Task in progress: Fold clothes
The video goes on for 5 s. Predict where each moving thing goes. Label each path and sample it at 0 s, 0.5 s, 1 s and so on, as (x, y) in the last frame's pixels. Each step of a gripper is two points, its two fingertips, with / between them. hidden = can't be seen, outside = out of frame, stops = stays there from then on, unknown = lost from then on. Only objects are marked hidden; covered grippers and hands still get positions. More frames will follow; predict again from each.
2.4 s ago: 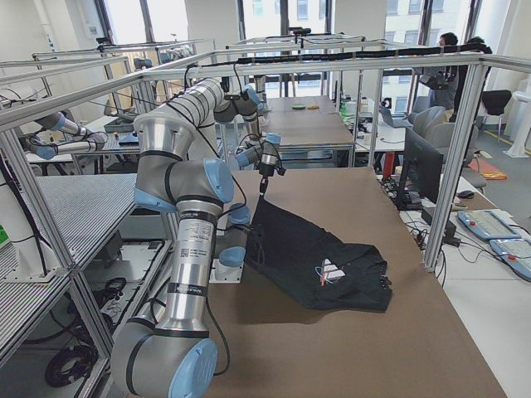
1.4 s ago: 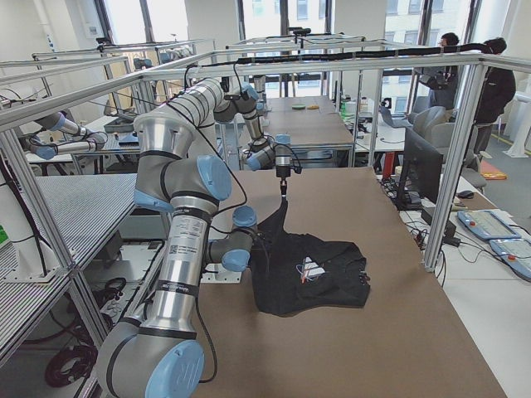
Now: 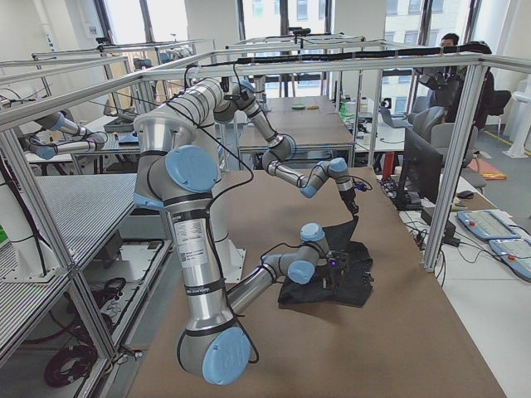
black T-shirt: (327, 269) (328, 268) (328, 270) (328, 272) (329, 273) (329, 273) (331, 271) (335, 269) (339, 267) (345, 265) (353, 265)
left gripper: (324, 287)/(326, 286) (326, 299)/(330, 297) (326, 296)/(330, 293) (325, 290)/(329, 286) stops
right gripper: (355, 218)/(358, 217) (357, 225)/(360, 224) (340, 225)/(344, 224) (320, 224)/(324, 223) (305, 226)/(311, 225) (305, 228)/(312, 227) (315, 228)/(321, 227) (330, 225)/(335, 224) (345, 223)/(348, 222) (362, 221)/(364, 220) (380, 220)/(383, 219)

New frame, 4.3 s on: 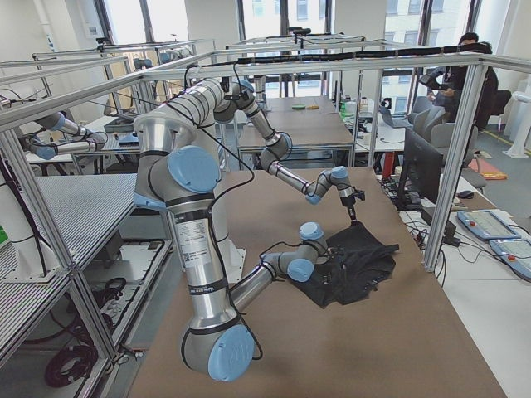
black T-shirt: (342, 265) (350, 265) (357, 265) (357, 265) (357, 265) (357, 265) (357, 266) (356, 267) (348, 272) (343, 275) (339, 278)
left gripper: (324, 287)/(329, 284) (324, 287)/(329, 284) (324, 288)/(329, 284) (324, 296)/(329, 293) (324, 305)/(329, 301) (324, 313)/(329, 309) (324, 305)/(327, 302) (321, 297)/(324, 296) (303, 297)/(306, 296) (301, 288)/(304, 286) (299, 279)/(302, 277)
right gripper: (353, 221)/(356, 221) (372, 221)/(375, 219) (388, 220)/(391, 218) (385, 219)/(388, 217) (382, 218)/(385, 217) (379, 217)/(382, 216) (379, 218)/(382, 217) stops

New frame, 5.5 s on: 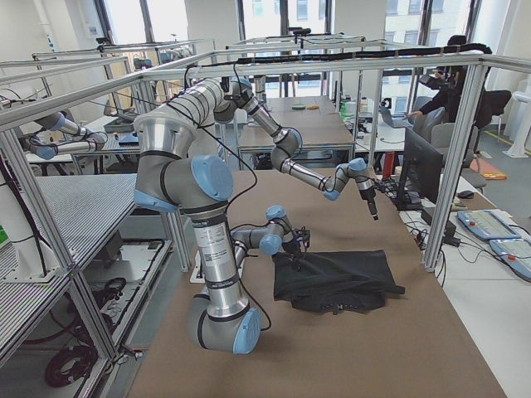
left gripper: (297, 271)/(300, 268) (298, 284)/(300, 281) (297, 288)/(300, 284) (297, 288)/(299, 285) (295, 286)/(298, 285) (291, 293)/(294, 292) (291, 297)/(295, 296) (297, 291)/(302, 289) (302, 284)/(309, 281) stops
right gripper: (374, 220)/(377, 219) (373, 220)/(377, 220) (373, 221)/(376, 221) (373, 222)/(376, 221) (373, 222)/(376, 221) (373, 222)/(376, 221) (370, 224)/(374, 223) (366, 226)/(370, 225) (347, 239)/(351, 238) (322, 255)/(326, 253) (320, 253)/(324, 252)

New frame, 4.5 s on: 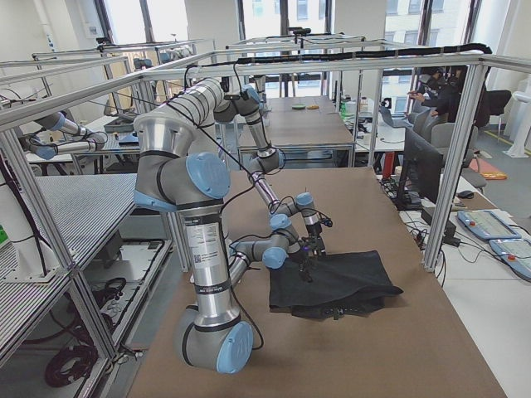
black T-shirt: (333, 284) (332, 282) (331, 280) (330, 276) (328, 272) (327, 268) stops
right gripper: (321, 255)/(325, 254) (320, 253)/(324, 252) (320, 251)/(322, 250) (317, 245)/(320, 244) (312, 236)/(316, 235) (307, 226)/(312, 226) (298, 227)/(302, 226) (282, 233)/(287, 232) (274, 237)/(280, 235) stops

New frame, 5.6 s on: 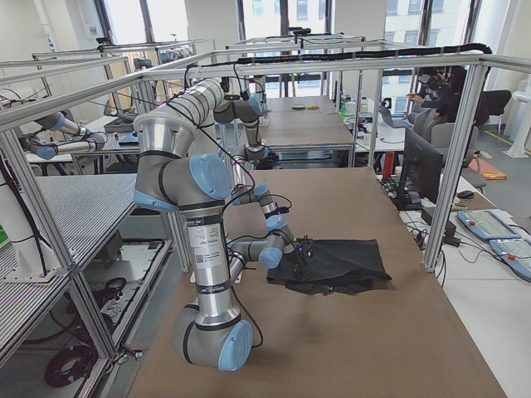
black T-shirt: (327, 266) (327, 266) (327, 266) (327, 266) (327, 266) (327, 266) (327, 266) (327, 266) (323, 265) stops
left gripper: (298, 282)/(305, 280) (298, 282)/(305, 280) (294, 282)/(302, 281) (284, 284)/(293, 283) (277, 286)/(286, 287) (274, 287)/(282, 288) (275, 284)/(281, 285) (274, 280)/(278, 280) (275, 267)/(277, 267) (276, 251)/(278, 250) (295, 252)/(298, 251)
right gripper: (278, 240)/(283, 237) (278, 239)/(281, 237) (278, 238)/(280, 237) (278, 238)/(280, 237) (278, 238)/(280, 237) (278, 238)/(280, 237) (278, 238)/(280, 237) (278, 237)/(280, 236) (281, 229)/(284, 228) (287, 217)/(289, 216) (307, 218)/(309, 217)

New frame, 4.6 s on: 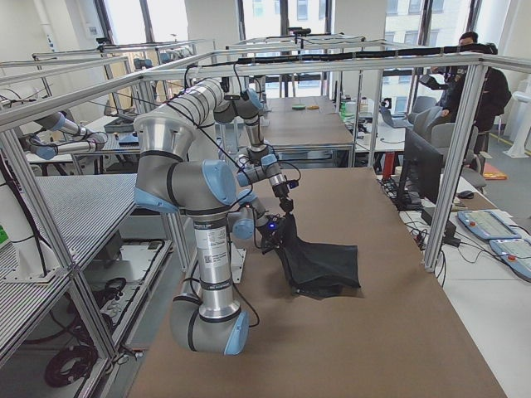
black T-shirt: (314, 263) (322, 264) (330, 264) (333, 265) (334, 266) (334, 266) (334, 266) (334, 266) (335, 266) (338, 269) (344, 273)
left gripper: (276, 246)/(279, 245) (302, 254)/(304, 253) (327, 261)/(330, 260) (337, 263)/(340, 262) (336, 262)/(342, 261) (328, 263)/(335, 261) (323, 266)/(328, 263) (330, 269)/(334, 267) (342, 268)/(345, 267) (355, 273)/(358, 271) (369, 284)/(371, 282)
right gripper: (288, 214)/(290, 213) (313, 220)/(316, 219) (339, 226)/(341, 225) (352, 224)/(356, 224) (357, 217)/(365, 219) (358, 215)/(367, 218) (357, 215)/(367, 218) (357, 215)/(366, 218) stops

